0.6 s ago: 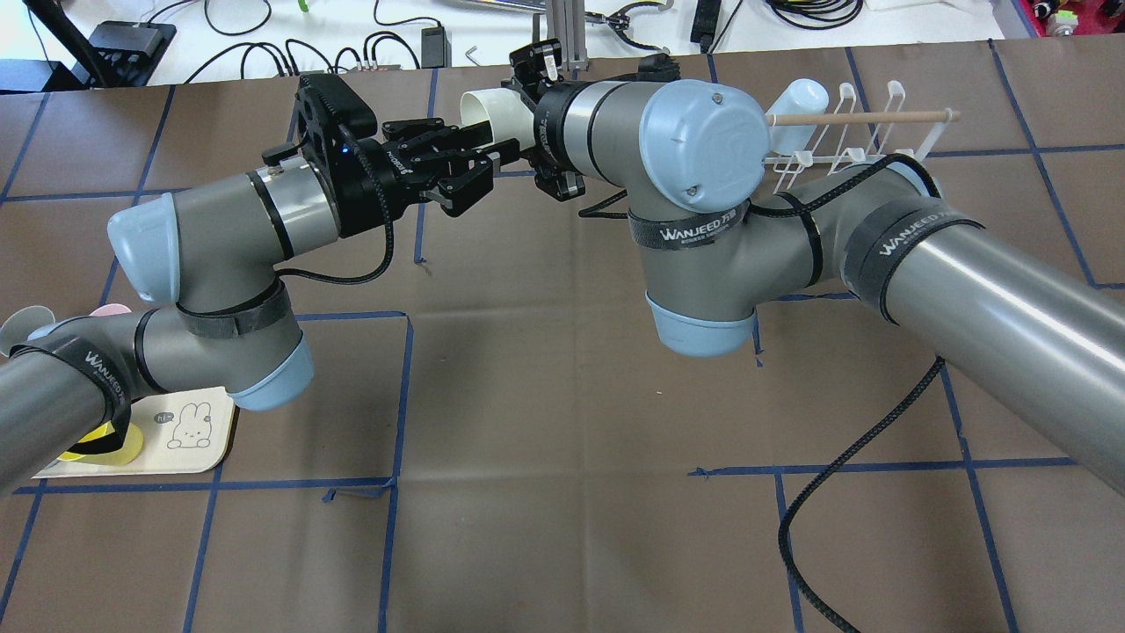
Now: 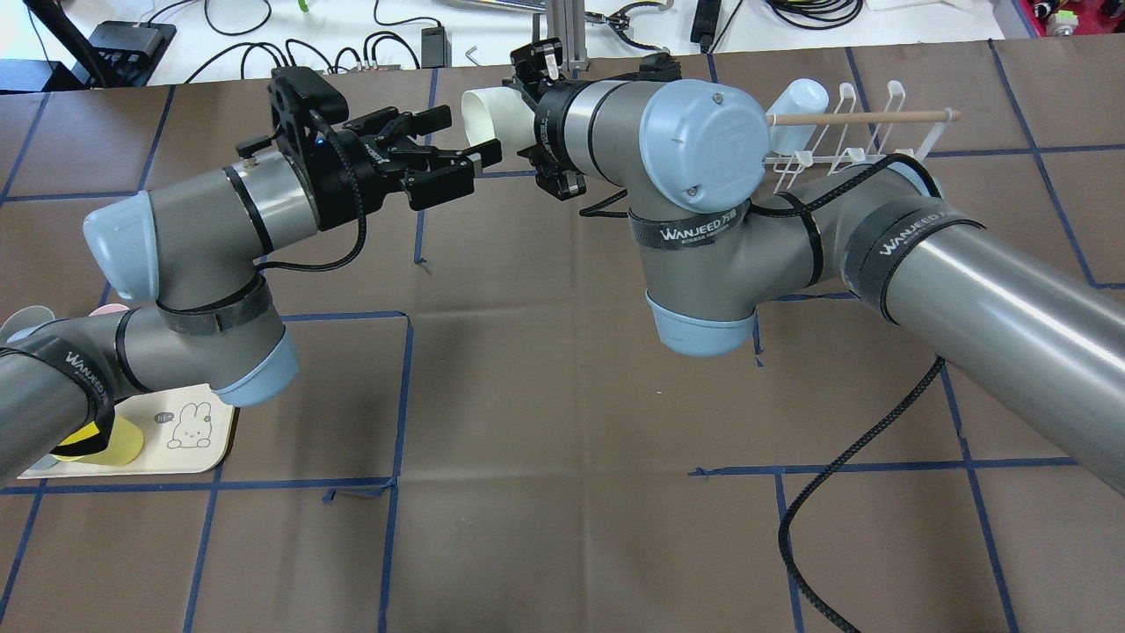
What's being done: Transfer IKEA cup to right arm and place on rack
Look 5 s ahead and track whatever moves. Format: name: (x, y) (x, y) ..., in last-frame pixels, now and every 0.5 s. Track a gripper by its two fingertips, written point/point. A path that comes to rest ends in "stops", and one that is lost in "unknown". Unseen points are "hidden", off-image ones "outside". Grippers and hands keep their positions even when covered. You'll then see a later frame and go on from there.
white plastic cup: (497, 120) (573, 72) (647, 25) hidden hidden hidden hidden (915, 49) (916, 61) (912, 68) (882, 109)
robot's left gripper: (455, 115)/(498, 144) (366, 90)/(416, 116) (310, 65)/(367, 71) (271, 52)/(335, 40) (255, 49)/(327, 28) (253, 138)/(330, 112) (243, 203)/(324, 180) (244, 221)/(328, 203) (246, 216)/(330, 200) stops
robot's right gripper: (514, 85)/(525, 145) (554, 43)/(563, 105) outside/(686, 32) outside outside outside outside (893, 43)/(946, 40) (899, 54)/(951, 51) (895, 57)/(946, 55) (886, 55)/(957, 51)

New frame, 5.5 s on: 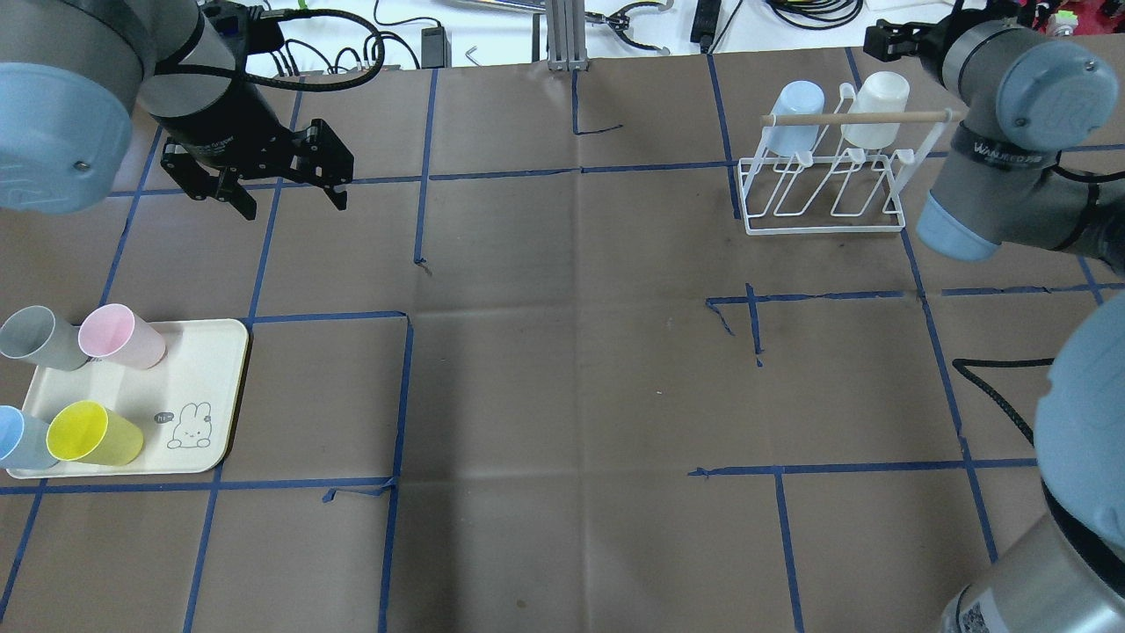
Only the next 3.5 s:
robot's right gripper: (884, 24)/(959, 18) outside (798, 20)/(882, 23) (773, 120)/(863, 132) (756, 170)/(850, 174) (758, 174)/(853, 175) stops

